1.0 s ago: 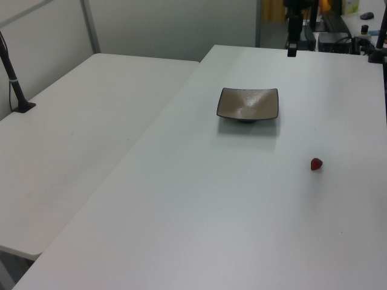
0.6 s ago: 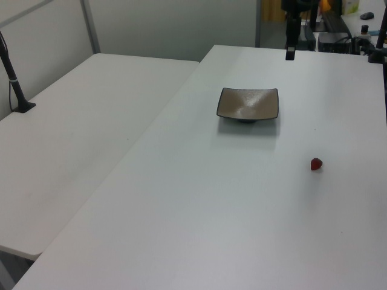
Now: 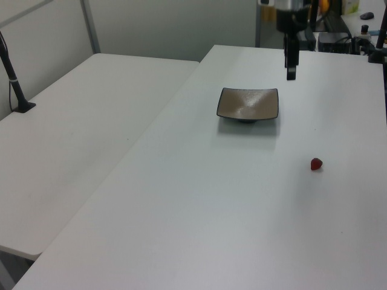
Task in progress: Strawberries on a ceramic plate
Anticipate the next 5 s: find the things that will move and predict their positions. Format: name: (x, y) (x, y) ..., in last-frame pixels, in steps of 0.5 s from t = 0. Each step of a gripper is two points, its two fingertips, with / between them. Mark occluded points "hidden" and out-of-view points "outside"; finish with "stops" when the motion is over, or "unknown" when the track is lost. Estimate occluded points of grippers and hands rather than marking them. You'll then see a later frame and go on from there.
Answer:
red strawberry: (316, 164) (316, 164) (316, 164) (316, 164) (316, 164) (316, 164) (316, 163) (312, 137) (297, 94) (277, 75) (261, 81)
gripper: (289, 67)/(291, 79) (297, 96)/(306, 110) (305, 120)/(318, 136) (307, 140)/(327, 154) (308, 156)/(329, 171) (306, 161)/(325, 174) (312, 165)/(319, 170) (313, 144)/(320, 149) (294, 91)/(298, 95) (274, 75)/(276, 80) (258, 81)/(259, 85)

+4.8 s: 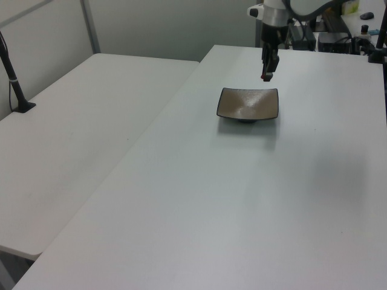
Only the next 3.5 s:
red strawberry: (265, 76) (254, 89) (246, 102) (246, 109) stops
gripper: (265, 77)/(267, 81) (251, 88)/(252, 92) (247, 101)/(247, 106) (246, 96)/(247, 109) (261, 68)/(257, 80) (291, 41)/(283, 51) (298, 42)/(290, 53) (295, 47)/(288, 58)

